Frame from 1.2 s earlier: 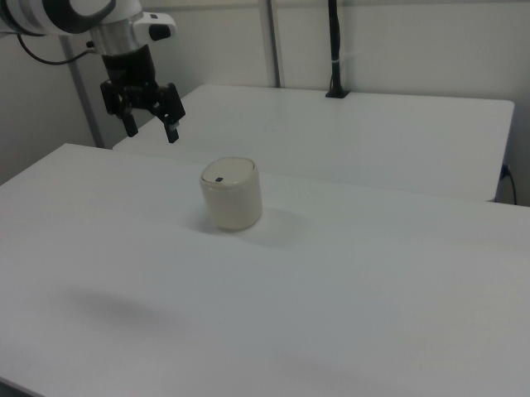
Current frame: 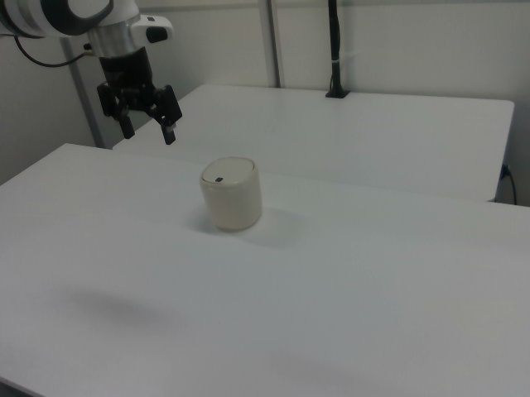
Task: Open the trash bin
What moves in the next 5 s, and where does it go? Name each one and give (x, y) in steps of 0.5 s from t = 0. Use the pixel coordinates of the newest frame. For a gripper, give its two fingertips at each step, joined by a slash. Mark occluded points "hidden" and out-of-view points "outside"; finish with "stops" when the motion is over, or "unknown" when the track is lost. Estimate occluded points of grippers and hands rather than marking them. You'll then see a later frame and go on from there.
gripper: (171, 142)/(133, 137) (170, 142)/(133, 137) (169, 142)/(132, 137) (179, 147)/(142, 142) (198, 140)/(182, 129) (206, 147)/(206, 146) (225, 169)/(225, 168) (227, 173)/(227, 173) (223, 174)/(222, 173) (225, 150)/(225, 149) (215, 128)/(214, 126)

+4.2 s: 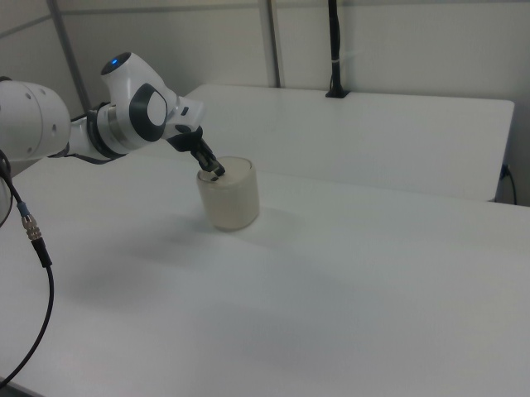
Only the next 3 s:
gripper: (223, 173)/(223, 172) (224, 136)/(223, 134) (208, 131)/(207, 128) (174, 139)/(171, 136) (171, 149)/(156, 143) (189, 153)/(153, 146) (199, 158)/(163, 150)

